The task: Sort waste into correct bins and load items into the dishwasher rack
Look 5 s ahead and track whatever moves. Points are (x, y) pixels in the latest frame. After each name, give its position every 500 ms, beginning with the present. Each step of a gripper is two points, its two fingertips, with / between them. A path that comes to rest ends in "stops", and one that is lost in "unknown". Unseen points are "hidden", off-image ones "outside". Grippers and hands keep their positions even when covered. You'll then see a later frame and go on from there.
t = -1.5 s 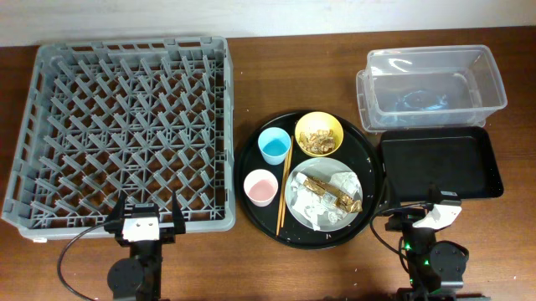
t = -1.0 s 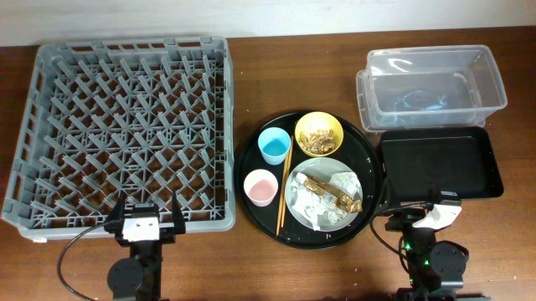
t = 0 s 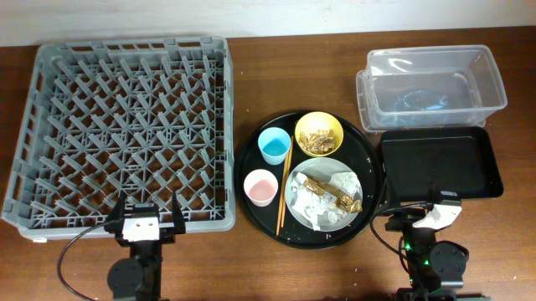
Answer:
gold wrapper: (330, 193) (330, 193) (330, 193) (330, 193) (330, 193) (330, 193) (334, 197) (343, 208) (408, 94) (387, 91) hidden
crumpled white napkin: (323, 199) (323, 199) (323, 199) (323, 199) (323, 199) (323, 199) (324, 203) (327, 212) (388, 71) (394, 96) (394, 96)
robot's left gripper: (125, 194)/(172, 191) (124, 193)/(171, 191) (116, 182)/(169, 181) (114, 143)/(169, 150) (137, 95)/(182, 105) (138, 89)/(182, 97) (143, 87)/(185, 94) stops
robot's right gripper: (388, 178)/(428, 182) (385, 179)/(428, 180) (399, 167)/(451, 164) (399, 152)/(455, 142) (375, 135)/(420, 123) (334, 153)/(367, 145) (310, 197)/(340, 180) (331, 201)/(331, 201) (407, 65)/(407, 65) (389, 59)/(417, 66) (338, 113)/(357, 117)

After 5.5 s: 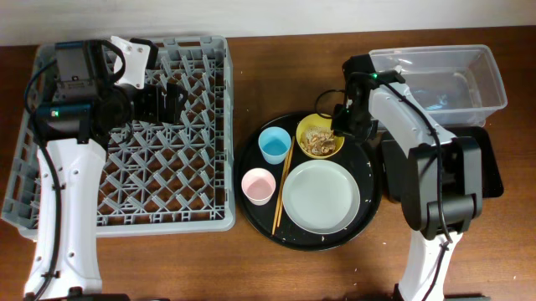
yellow bowl: (320, 136) (328, 132) (411, 143) (454, 146) (471, 143) (470, 138) (406, 126) (330, 112) (324, 135) stops
brown food scraps: (318, 142) (325, 138) (407, 150) (436, 158) (428, 164) stops
pink cup: (258, 186) (258, 186) (258, 186) (258, 186) (258, 186) (258, 186) (258, 186) (258, 186) (258, 186) (258, 186) (268, 164)
robot's right gripper: (338, 134)/(350, 137) (343, 135)/(343, 135) (433, 130)/(433, 130) (496, 174)/(496, 174) (480, 146)/(480, 146) (472, 129)/(472, 129) (463, 142)/(463, 142) (355, 118)/(355, 118) (341, 136)/(354, 138) (277, 169)/(293, 168) (280, 183)/(280, 182)

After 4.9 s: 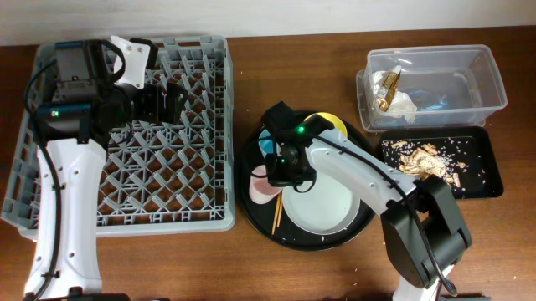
pink cup: (265, 184) (276, 82) (238, 97) (217, 103) (195, 110) (193, 143) (201, 174) (207, 182) stops
blue cup: (274, 145) (274, 145) (274, 145) (274, 145) (274, 145) (274, 145) (274, 145) (273, 135) (270, 110) (267, 85) (244, 79)
robot's left gripper: (144, 87)/(185, 94) (207, 91)/(222, 95) (225, 98)/(221, 91) (225, 100)/(222, 94) (205, 98)/(212, 92) (174, 145)/(203, 146) (186, 167)/(212, 168) (186, 148)/(225, 148) (181, 106)/(216, 98) (194, 106)/(227, 98) (232, 78)/(238, 83)
robot's right gripper: (279, 182)/(281, 182) (299, 83)/(299, 83) (253, 94)/(253, 94) (235, 94)/(235, 94) (279, 94)/(295, 103) (331, 108)/(368, 115) (332, 108)/(369, 115) (329, 110)/(362, 115) (282, 138)/(293, 139) (282, 135)/(282, 135) (261, 75)/(261, 75)

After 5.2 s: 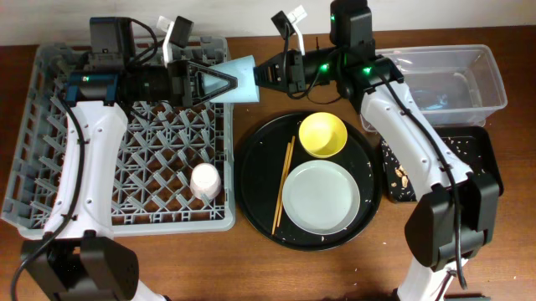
yellow bowl: (323, 135) (323, 135) (323, 135) (323, 135) (323, 135) (323, 135) (327, 137) (293, 121) (246, 98) (198, 75) (195, 74)
blue cup: (232, 81) (218, 92) (207, 115) (207, 135) stops
robot's left gripper: (234, 77)/(234, 83) (225, 78)/(231, 81) (186, 115)/(212, 118) (188, 124)/(226, 129) (211, 74)/(246, 76) (140, 72)/(178, 61) (81, 82)/(122, 64) stops
robot's right gripper: (246, 79)/(246, 79) (253, 80)/(272, 86) (296, 114)/(330, 122) (297, 115)/(332, 121) (308, 115)/(336, 117) (298, 129)/(311, 129) (303, 139)/(304, 139) (220, 22)/(220, 22) (194, 49)/(194, 50) (181, 60)/(181, 60) (207, 44)/(213, 53)

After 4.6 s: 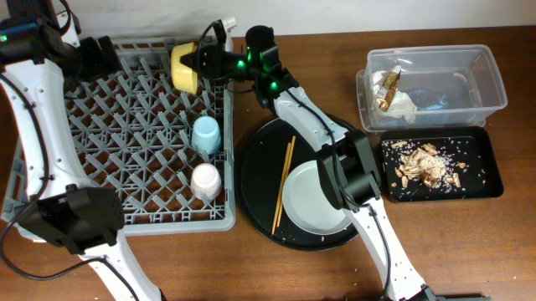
yellow bowl: (185, 69) (198, 76) (208, 81) stops
light grey plate: (321, 196) (321, 196) (321, 196) (321, 196) (321, 196) (321, 196) (321, 197) (324, 197) (327, 198) (319, 182) (279, 104)
robot's right gripper: (183, 59)/(184, 61) (207, 35)/(216, 50) (274, 69)/(311, 76) (278, 120)/(319, 117) (280, 178)/(305, 177) (305, 162)/(331, 161) (278, 189)/(297, 188) (287, 194)/(293, 194) (288, 175)/(302, 173) (292, 193)/(305, 190) (304, 189)/(305, 189)

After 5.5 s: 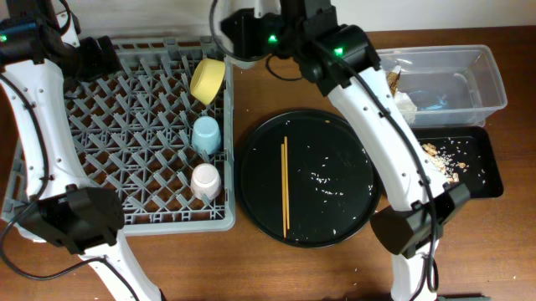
light grey plate: (239, 25) (174, 42) (167, 54) (169, 83) (164, 89) stops
robot's right gripper: (218, 27)/(219, 27) (173, 57)/(174, 57) (164, 46)/(164, 46) (157, 50)/(170, 56) (227, 68)/(260, 66) (287, 138)/(312, 133) (288, 162)/(304, 160) (287, 161)/(302, 159) (287, 156)/(302, 154) (288, 157)/(302, 155) (301, 129)/(322, 127)

